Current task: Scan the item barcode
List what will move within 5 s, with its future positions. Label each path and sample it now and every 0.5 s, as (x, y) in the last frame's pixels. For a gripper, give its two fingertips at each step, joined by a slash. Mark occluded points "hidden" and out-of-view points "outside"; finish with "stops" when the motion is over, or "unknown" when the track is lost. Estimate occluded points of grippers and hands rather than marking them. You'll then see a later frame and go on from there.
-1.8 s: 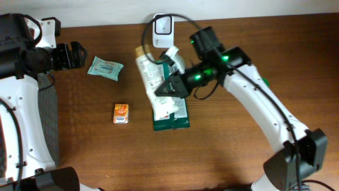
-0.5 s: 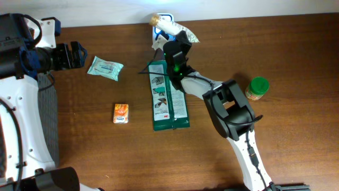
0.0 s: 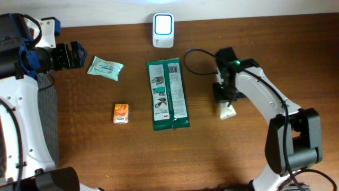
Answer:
white tube with gold cap: (225, 93) (250, 98) stops
large green 3M packet: (168, 94) (168, 94) (168, 94) (169, 94) (172, 92) (171, 88) (173, 56) (180, 19) (183, 26) (194, 30) (217, 32)
robot's left gripper: (58, 57)/(86, 53) (58, 57)/(86, 53) (121, 60)/(121, 60) (158, 97)/(158, 97) (161, 96)/(161, 96) (136, 80)/(138, 79) (81, 84)/(104, 72) stops
robot's right gripper: (224, 98)/(224, 98) (234, 80)/(252, 82) (191, 80)/(198, 81) (193, 87)/(195, 88) (172, 98)/(177, 99) (174, 94)/(174, 94) (183, 90)/(183, 89) (189, 19)/(189, 19) (193, 36)/(193, 36) (197, 36)/(197, 36) (222, 28)/(222, 27)

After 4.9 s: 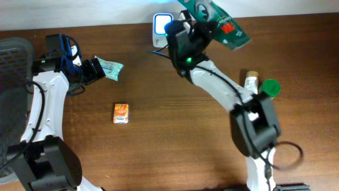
large green 3M packet: (214, 20) (230, 78) (234, 99) (224, 102) stops
small orange tissue pack: (121, 114) (121, 114) (121, 114) (121, 114) (121, 114) (137, 112) (164, 107) hidden (168, 103) (158, 86) (185, 71)
robot's right gripper: (214, 24)/(214, 24) (232, 85)/(232, 85) (229, 72)/(254, 80) (127, 102)/(139, 104) (123, 109)/(130, 111) (141, 108)/(141, 108) (155, 104)/(155, 104) (167, 107)/(168, 107) (174, 108)/(179, 106) (163, 91)/(163, 91) (190, 74)/(190, 74)

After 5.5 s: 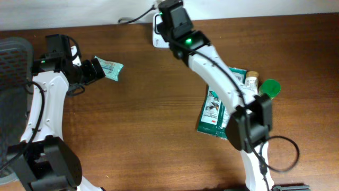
light teal wipes pack: (105, 68) (105, 68) (105, 68) (105, 68) (109, 69) (125, 73) (167, 92) (167, 92) (169, 91) stops
robot's left gripper: (80, 85)/(103, 73) (80, 85)/(103, 73) (80, 85)/(103, 73) (80, 85)/(103, 73) (84, 53)/(84, 53) (110, 69)/(110, 69) (152, 91)/(152, 91) (108, 68)/(132, 67) (158, 86)/(158, 86) (160, 87)/(160, 87) (157, 82)/(157, 82)
robot's right gripper: (172, 16)/(172, 15) (168, 28)/(169, 28) (206, 71)/(207, 71) (223, 84)/(239, 87) (189, 68)/(210, 70) (188, 70)/(208, 71) (188, 71)/(208, 73) (167, 90)/(179, 79) (182, 87)/(187, 88) (175, 88)/(176, 88) (182, 85)/(183, 85)

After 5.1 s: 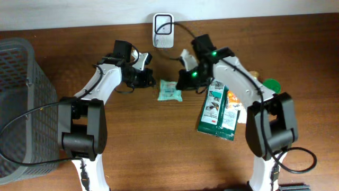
light teal wipes pack: (170, 91) (160, 99) (163, 106) (159, 101) (158, 102) (161, 99) (162, 98) (159, 98) (173, 91) (192, 83) (174, 24)
robot's left gripper: (156, 82)/(156, 82) (159, 83)/(159, 83) (129, 81)/(129, 81) (125, 82)/(125, 82) (119, 83)/(119, 83) (101, 86)/(103, 86) (101, 87)/(112, 85) (102, 87)/(112, 85) (82, 61)/(103, 58) (77, 62)/(104, 58) (77, 62)/(104, 58)
robot's right gripper: (178, 88)/(178, 87) (153, 90)/(153, 89) (164, 105)/(174, 104) (167, 110)/(173, 110) (149, 90)/(155, 90) (158, 115)/(167, 115) (168, 97)/(180, 101) (162, 98)/(172, 101) (173, 94)/(173, 94) (203, 80)/(203, 80) (188, 24)/(188, 24)

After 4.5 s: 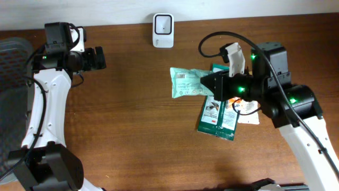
light teal wipes pack: (192, 83) (174, 24) (174, 5) hidden (233, 65) (240, 91) (242, 98) stops
robot's left gripper: (77, 62)/(104, 58) (77, 62)/(104, 58) (77, 62)/(103, 58) (77, 62)/(103, 58) (77, 62)/(103, 58) (77, 62)/(103, 58) (77, 62)/(103, 58) (77, 62)/(103, 58) (77, 62)/(103, 58) (76, 61)/(103, 56) (78, 100)/(110, 102)
robot's right gripper: (203, 80)/(203, 80) (188, 24)/(188, 24) (167, 8)/(167, 7) (170, 13)/(170, 12) (229, 47)/(229, 47) (241, 92)/(254, 94) (254, 109)/(290, 99) (252, 93)/(287, 89) (234, 115)/(261, 110) stops

